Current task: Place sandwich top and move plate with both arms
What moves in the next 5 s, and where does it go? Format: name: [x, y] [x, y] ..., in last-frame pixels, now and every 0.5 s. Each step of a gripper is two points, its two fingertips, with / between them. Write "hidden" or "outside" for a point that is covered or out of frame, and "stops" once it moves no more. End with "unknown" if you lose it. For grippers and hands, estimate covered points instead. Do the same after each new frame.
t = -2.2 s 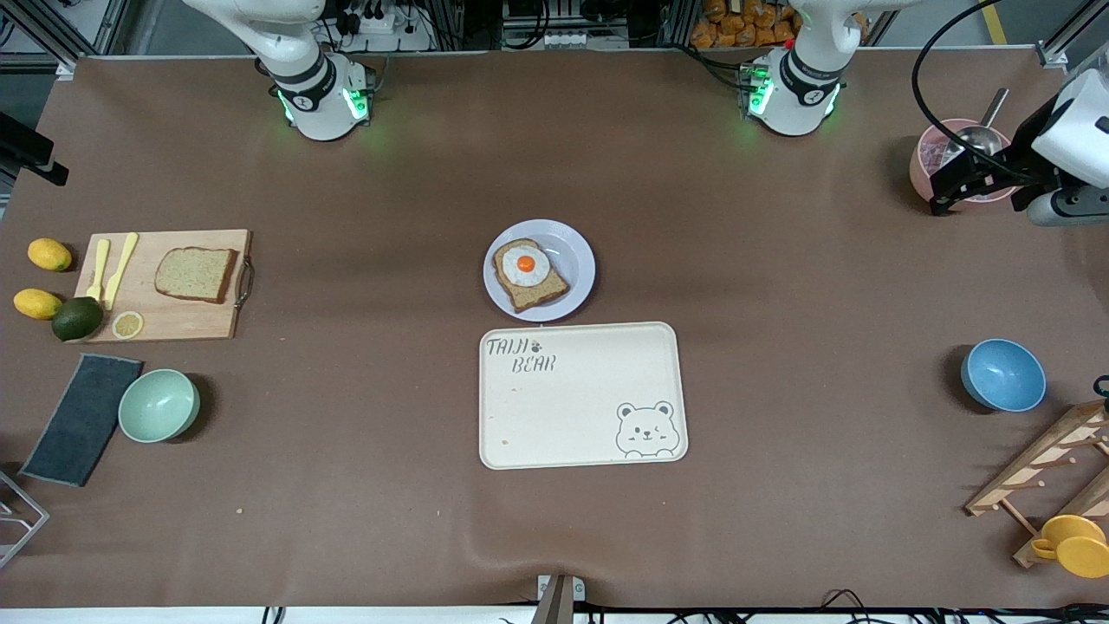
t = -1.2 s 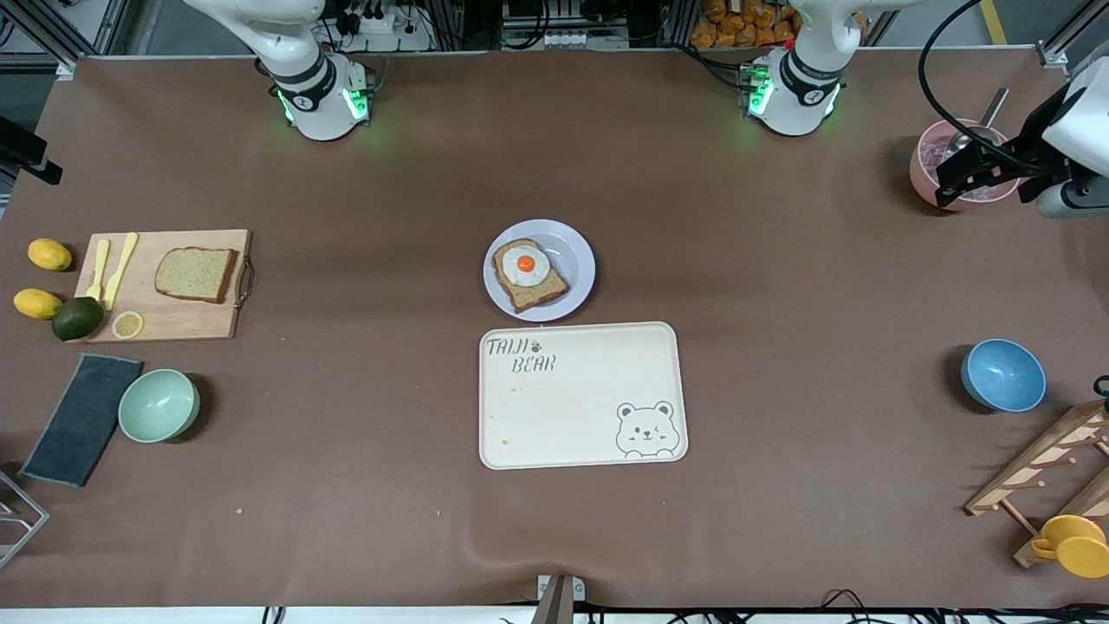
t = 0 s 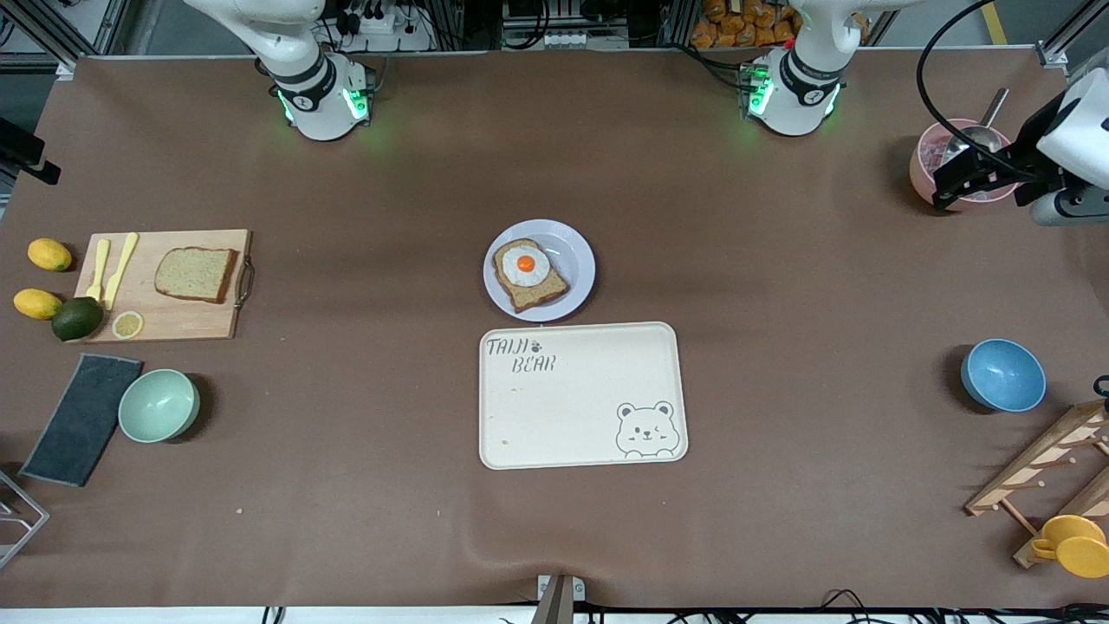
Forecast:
robot's left gripper: [938, 204]/[1013, 200] [933, 208]/[1007, 204] [929, 210]/[1002, 207] [929, 210]/[1002, 207] [929, 209]/[1002, 205] [930, 208]/[1003, 204] [930, 208]/[1003, 204] [929, 208]/[1001, 204] [919, 217]/[985, 214] [897, 231]/[960, 229] [850, 257]/[902, 255]
robot's right gripper: outside/[54, 177] outside/[51, 177] outside/[52, 196] [30, 247]/[96, 249] [77, 277]/[137, 280] [87, 285]/[133, 293] [112, 288]/[155, 292] [118, 265]/[157, 268] [139, 269]/[175, 272] [148, 266]/[174, 269] [160, 268]/[169, 269]

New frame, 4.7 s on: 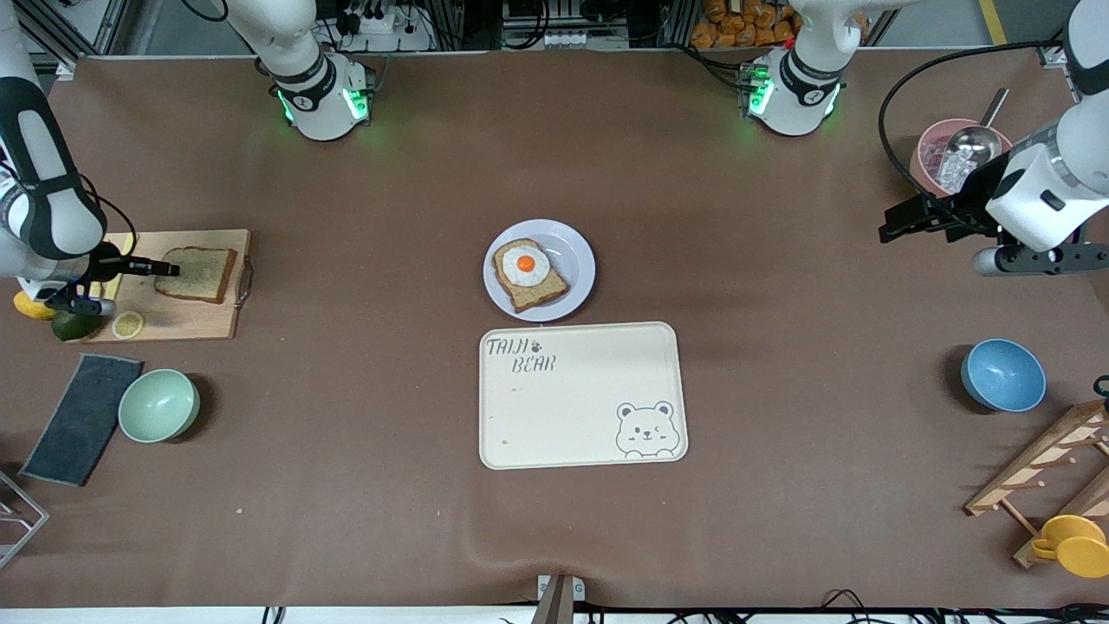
plain bread slice: [196, 274] [197, 275] [197, 275] [216, 283] [243, 292] [351, 301] [433, 283] [499, 273] [524, 274] [521, 277] [517, 281]
robot's left gripper: [882, 238]/[942, 237] [834, 266]/[883, 264] [825, 267]/[873, 264] [814, 264]/[859, 263] [804, 262]/[846, 263] [803, 262]/[844, 264] [804, 263]/[841, 266] [800, 268]/[836, 269] [793, 265]/[826, 268] [791, 266]/[823, 268] [784, 266]/[814, 268]
robot's right gripper: [157, 268]/[173, 270] [162, 268]/[166, 268] [162, 268]/[164, 268] [153, 264]/[155, 264] [201, 280]/[203, 280] [315, 285]/[317, 285] [401, 263]/[403, 264] [466, 249]/[468, 250] [498, 246]/[499, 247] [486, 246]/[496, 256] [444, 249]/[466, 278]

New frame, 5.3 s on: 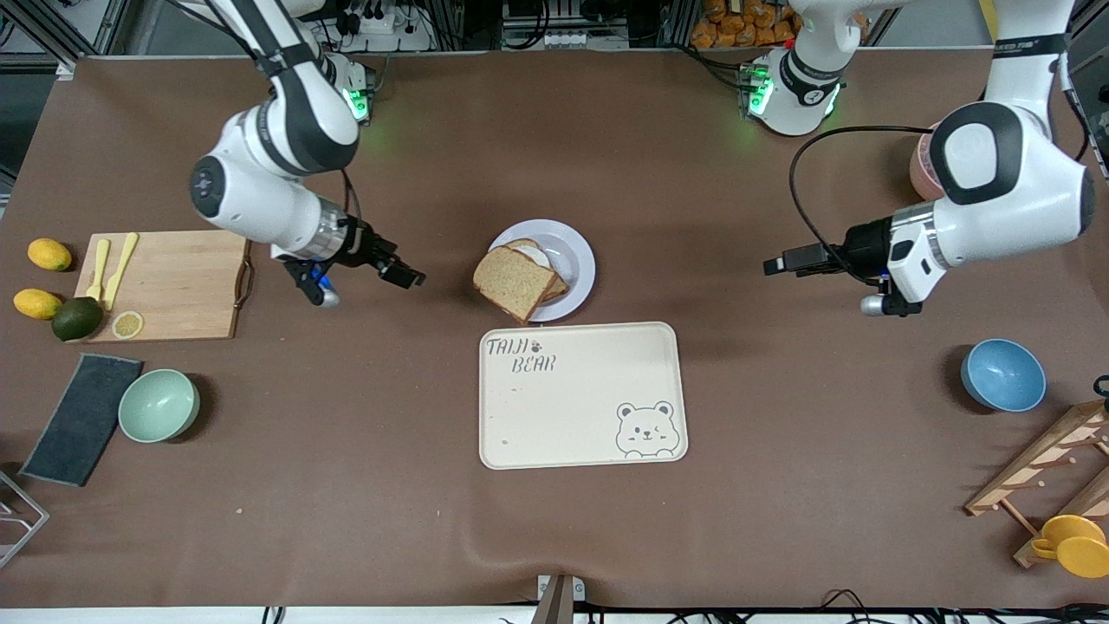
robot's left gripper: [767, 270]/[796, 271] [738, 274]/[759, 278] [695, 271]/[711, 279] [659, 263]/[671, 273] [637, 256]/[648, 268] [610, 252]/[620, 262] [596, 257]/[604, 266] [589, 258]/[597, 267] [585, 264]/[592, 272] [580, 265]/[586, 272] [577, 267]/[582, 273]
robot's right gripper: [394, 251]/[421, 279] [293, 261]/[330, 279] [215, 243]/[269, 248] [138, 229]/[199, 221] [88, 217]/[157, 202] [70, 208]/[140, 195] stops

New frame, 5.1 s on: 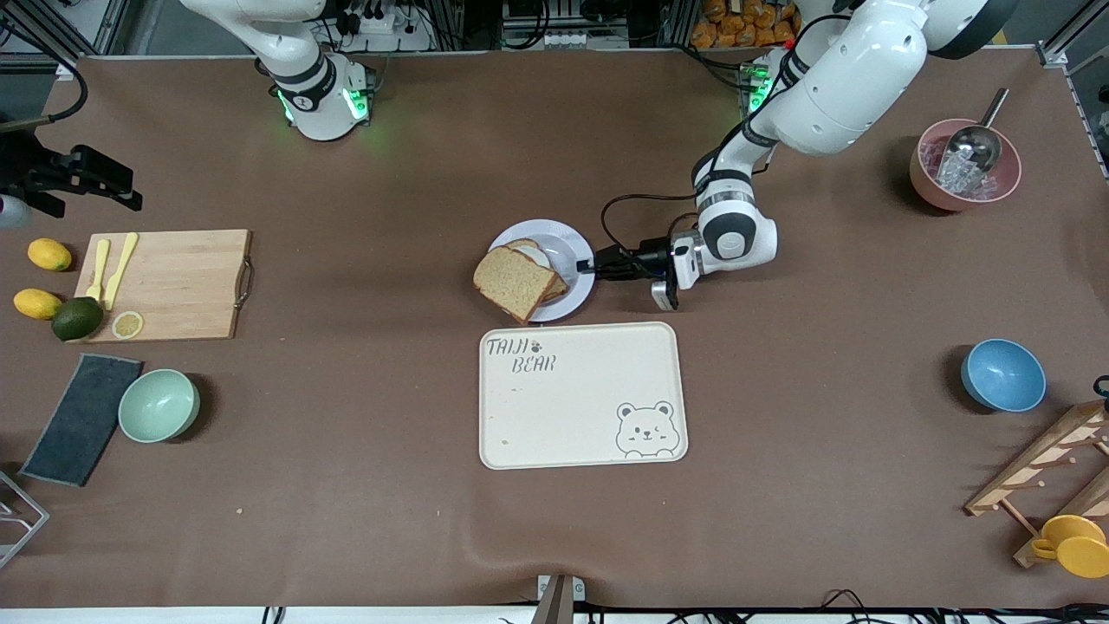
plain bread slice: [515, 283] [514, 285] [513, 288] [512, 291] [511, 297] [515, 304] [537, 327] [563, 352] [576, 365] [601, 400] [603, 414]
white round plate: [539, 270] [539, 270] [539, 270] [539, 273] [539, 278] [543, 286] [561, 307] [583, 329] [595, 341] [617, 371] [618, 383]
bread slice with fried egg: [529, 274] [529, 274] [529, 274] [529, 277] [529, 283] [532, 291] [552, 313] [575, 336] [587, 349] [606, 379] [609, 391]
robot's left gripper: [577, 268]/[582, 273] [578, 269]/[579, 271] [578, 270]/[579, 271] [578, 272]/[579, 273] [578, 276]/[579, 277] [580, 280]/[581, 281] [601, 300]/[601, 301] [632, 321]/[632, 322] [641, 330]/[641, 331] [662, 357]/[662, 358] [657, 374]/[657, 375]

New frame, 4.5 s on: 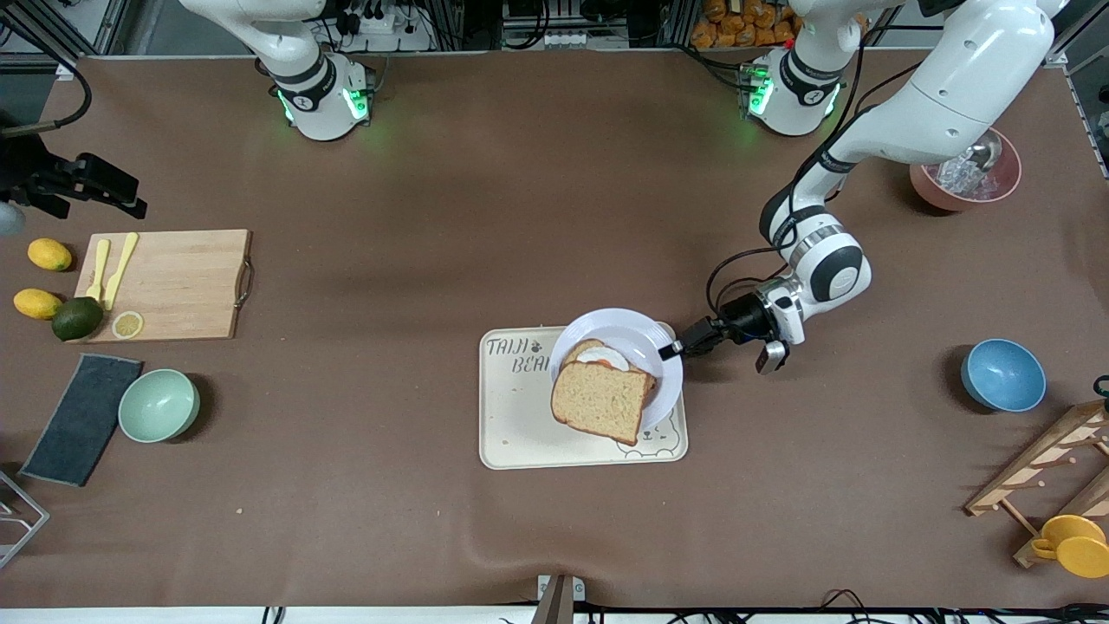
plain bread slice: [601, 400] [603, 414] [604, 427] stops
white round plate: [617, 371] [618, 383] [620, 394] stops
bread slice with fried egg: [607, 380] [609, 391] [611, 403] stops
robot's left gripper: [662, 357]/[662, 358] [657, 374]/[657, 375] [662, 381]/[663, 381] [663, 379]/[665, 382] [672, 378]/[675, 381] [701, 370]/[704, 374] [761, 361]/[768, 365] [803, 327]/[819, 329] [880, 291]/[914, 291] [928, 261]/[994, 260] [940, 251]/[1009, 250]

